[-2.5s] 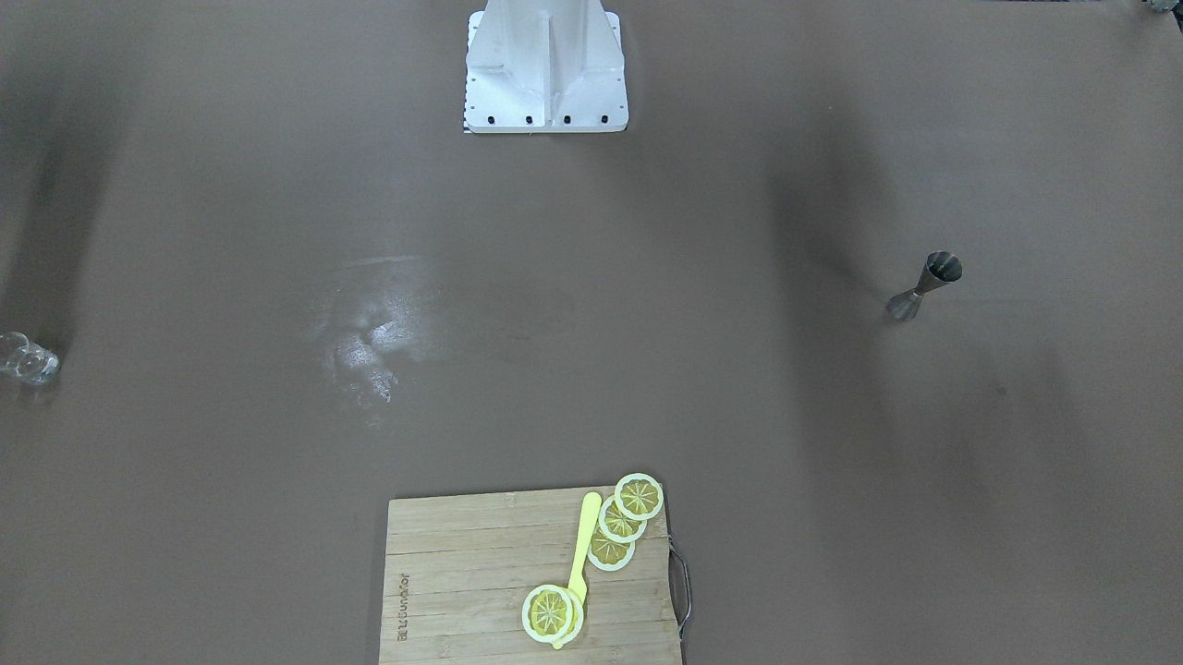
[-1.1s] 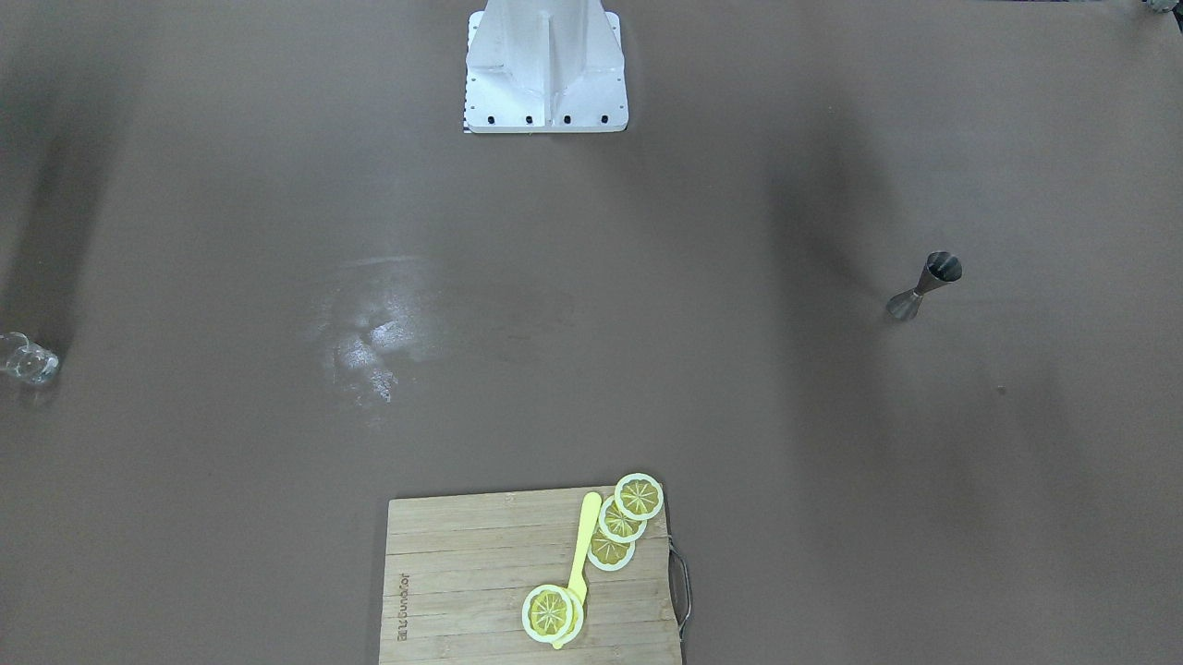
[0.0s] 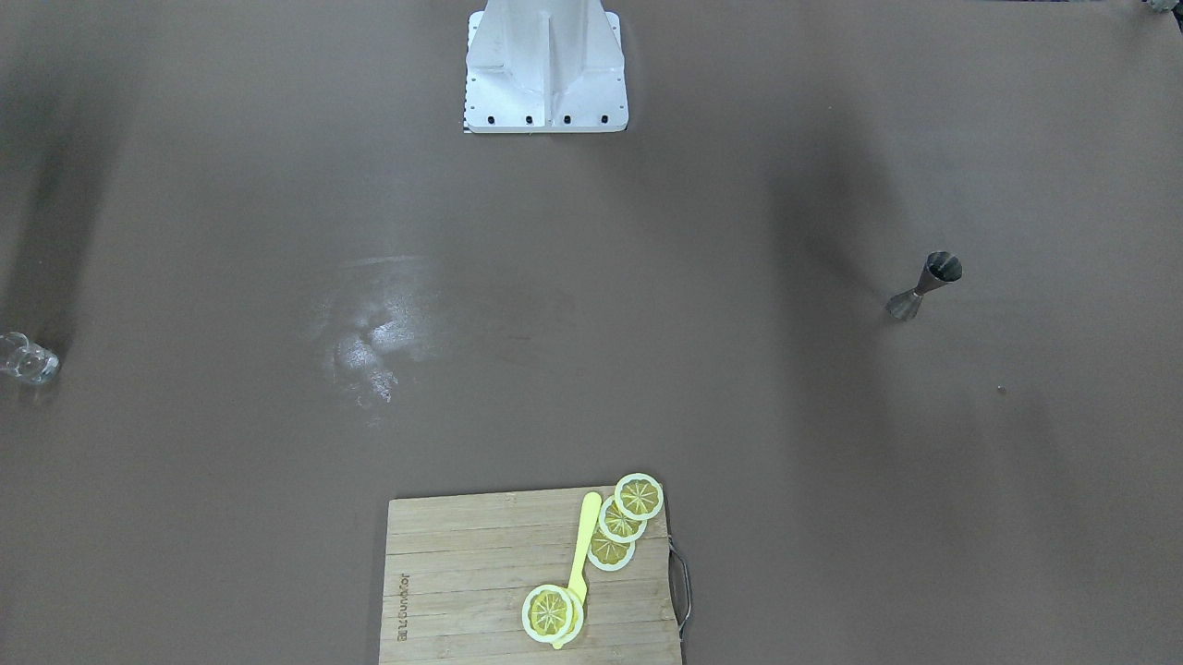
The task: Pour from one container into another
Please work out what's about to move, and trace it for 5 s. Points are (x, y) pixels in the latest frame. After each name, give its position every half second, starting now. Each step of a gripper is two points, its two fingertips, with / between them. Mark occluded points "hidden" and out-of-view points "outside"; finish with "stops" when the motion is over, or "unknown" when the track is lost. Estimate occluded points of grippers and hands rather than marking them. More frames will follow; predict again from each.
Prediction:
robot's left gripper: outside outside outside outside outside/(1105, 272) (1106, 278)/(1022, 281) (1057, 262)/(977, 268) (1035, 262)/(962, 269) (1010, 260)/(942, 265) (984, 273)/(922, 278) (969, 281)/(909, 286)
robot's right gripper: outside outside outside outside outside outside outside outside outside (12, 332)/outside (56, 336)/outside

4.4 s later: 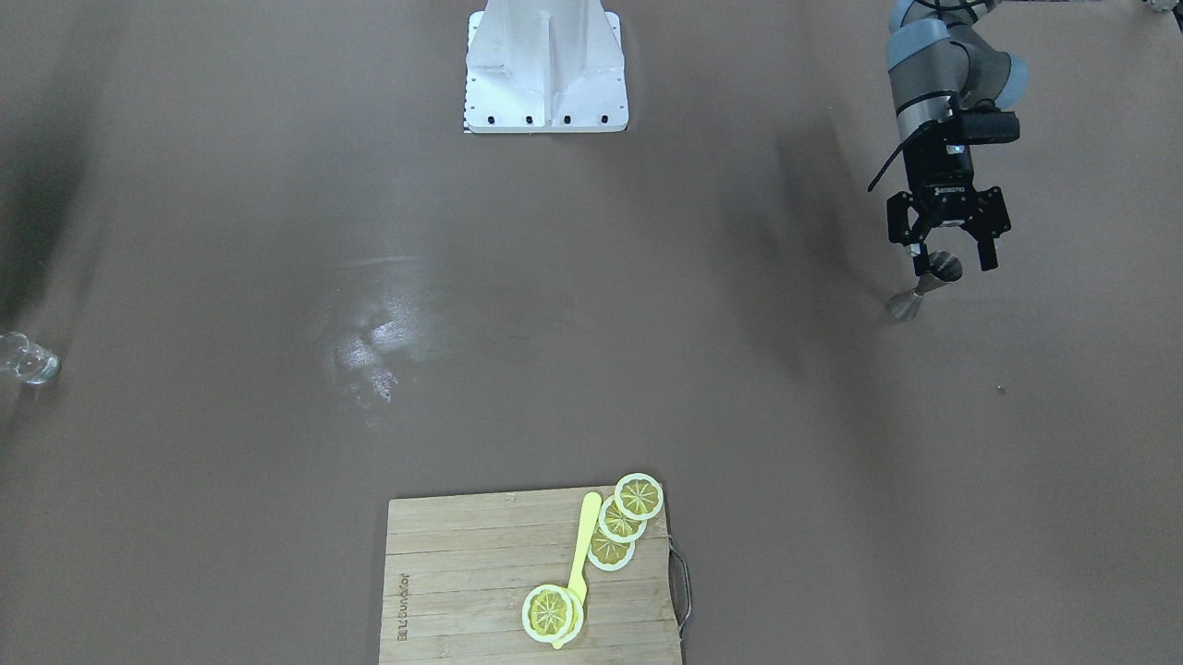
steel double jigger: (924, 286) (924, 286) (924, 286) (924, 286) (924, 286) (925, 286) (926, 286) (926, 284) (912, 273) (899, 261) (864, 258)
robot's left gripper: (990, 270)/(927, 275) (972, 279)/(911, 284) (965, 289)/(906, 294) (964, 294)/(907, 300) (956, 295)/(903, 301) (946, 300)/(903, 305) (939, 304)/(914, 307) (933, 305)/(920, 307) (928, 298)/(915, 299) (905, 286)/(890, 286) (862, 280)/(847, 279)
robot's right gripper: (3, 327)/outside (51, 337)/outside (51, 338)/outside (49, 337)/outside (64, 336)/outside (63, 335)/outside (65, 339)/(1, 380) (75, 343)/(12, 384) (72, 350)/(23, 382) (72, 352)/(26, 381) (69, 357)/(36, 380)

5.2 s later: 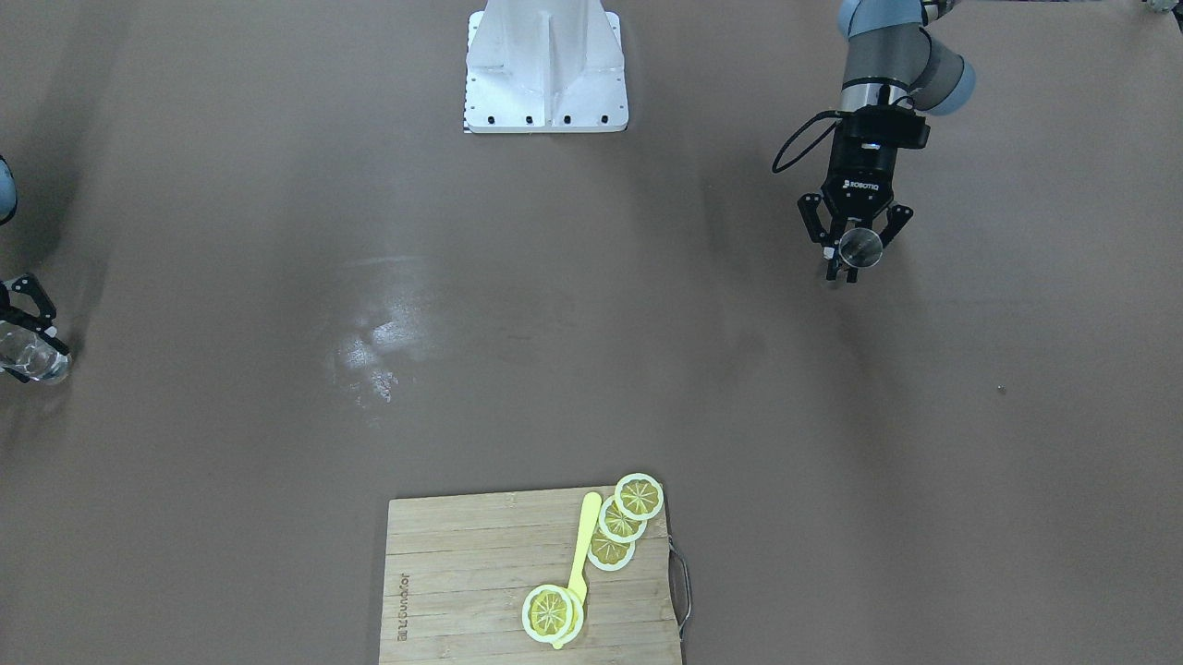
steel double jigger: (850, 257) (804, 262) (731, 287) (649, 325) (589, 356) (531, 344) (473, 332) (437, 324) (431, 321) stops
small clear glass cup: (30, 355) (35, 353) (67, 365) (117, 377) (171, 368) (212, 340) (252, 312) (285, 290) (306, 277) (327, 265) (342, 271)
robot's left gripper: (850, 284)/(834, 282) (796, 294)/(780, 289) (724, 311)/(710, 303) (653, 352)/(643, 341) (592, 386)/(585, 372) (527, 394)/(524, 379) (465, 364)/(463, 350) (429, 348)/(427, 335) (421, 344)/(418, 331) stops
robot's right gripper: (70, 357)/(37, 380) (78, 353)/(47, 379) (116, 357)/(88, 388) (157, 376)/(130, 410) (215, 364)/(188, 399) (260, 332)/(233, 367) (288, 301)/(264, 336) (308, 288)/(286, 323) (322, 264)/(301, 299) (341, 258)/(323, 294) (353, 270)/(336, 306)

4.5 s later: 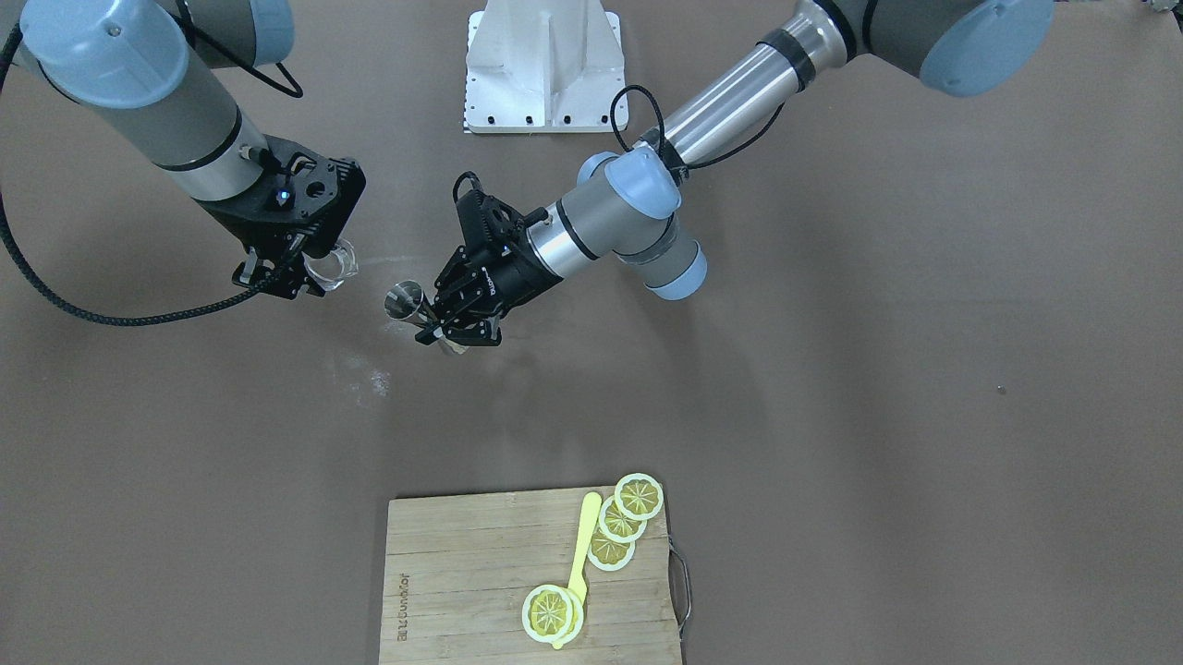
small clear glass cup: (327, 264) (343, 271) (358, 277) (366, 282) (374, 286) stops
robot's right gripper: (342, 259)/(323, 294) (354, 270)/(336, 306) (361, 267)/(345, 303) (364, 264)/(348, 301) (358, 263)/(342, 300) (362, 267)/(345, 304) (360, 267)/(344, 304) (363, 269)/(347, 306) (363, 266)/(346, 303) stops

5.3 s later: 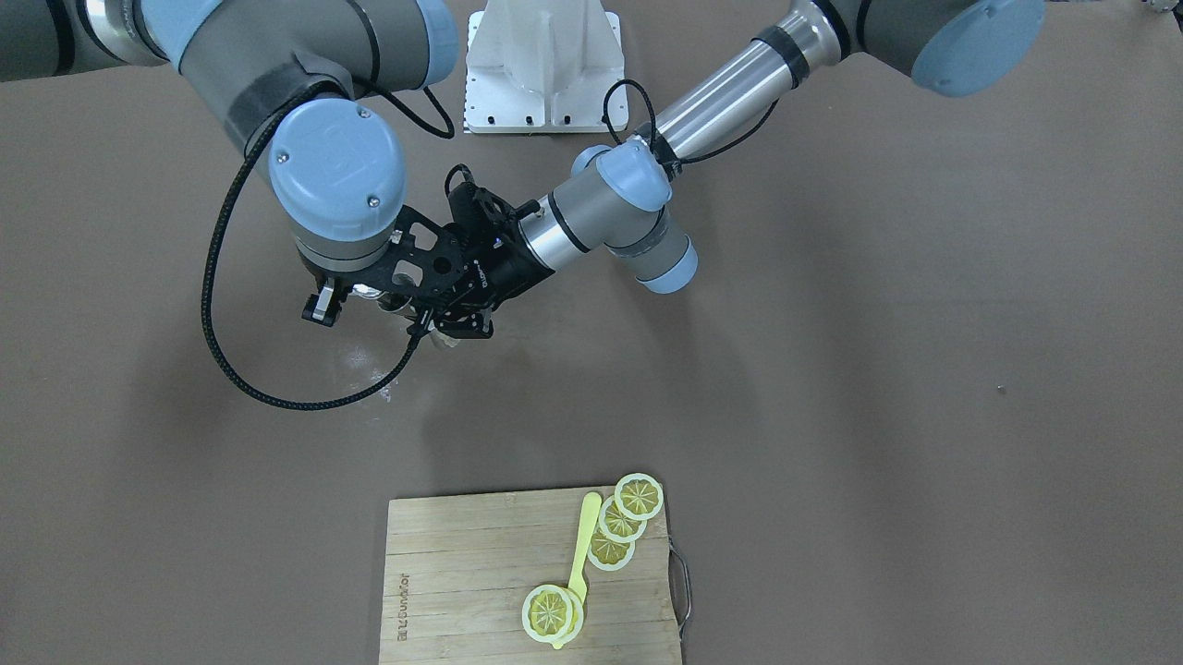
steel double jigger: (416, 310) (416, 310) (417, 309) (420, 305) (465, 293) (551, 280) (641, 268) (730, 259) (813, 270) (897, 282) (955, 283)
small clear glass cup: (377, 288) (316, 281) (235, 282) (116, 295) (58, 329) (37, 348) (20, 364) (10, 378) (41, 374) (71, 370) (90, 368)
robot's left gripper: (411, 336)/(408, 323) (411, 336)/(409, 323) (411, 336)/(409, 323) (413, 332)/(411, 319) (450, 320)/(447, 308) (524, 317)/(519, 306) (615, 301)/(607, 290) (738, 283)/(726, 274) (851, 287)/(834, 281) (923, 307)/(905, 304) (953, 312)/(936, 311)
robot's right gripper: (348, 252)/(333, 291) (329, 255)/(314, 293) (246, 273)/(225, 311) (146, 291)/(120, 328) (96, 329)/(70, 363) (48, 329)/(13, 358) (22, 356)/outside (52, 385)/(14, 409) (96, 379)/(62, 403) (124, 371)/(91, 396) (132, 369)/(100, 394)

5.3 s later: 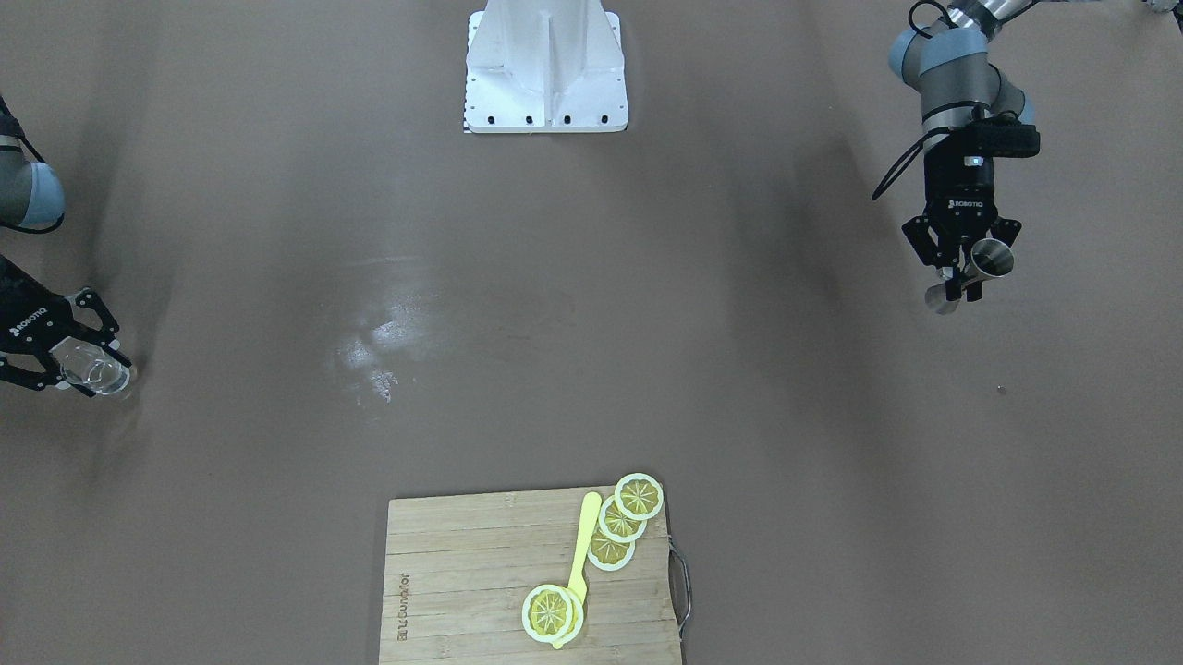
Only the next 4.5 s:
steel double jigger: (972, 275) (972, 280) (968, 281) (961, 285) (955, 290) (948, 295) stops
robot's left gripper: (972, 302)/(955, 301) (973, 304)/(957, 304) (973, 307)/(958, 307) (965, 304)/(950, 305) (957, 313)/(942, 314) (951, 317)/(936, 317) (949, 317)/(935, 318) (948, 317)/(933, 318) (950, 317)/(928, 317) (958, 314)/(917, 315)
robot's right gripper: (132, 369)/(101, 394) (136, 369)/(105, 393) (137, 366)/(103, 393) (142, 352)/(83, 397) (138, 338)/(79, 384) (114, 299)/(54, 343) (79, 274)/(18, 315) (43, 234)/outside outside outside

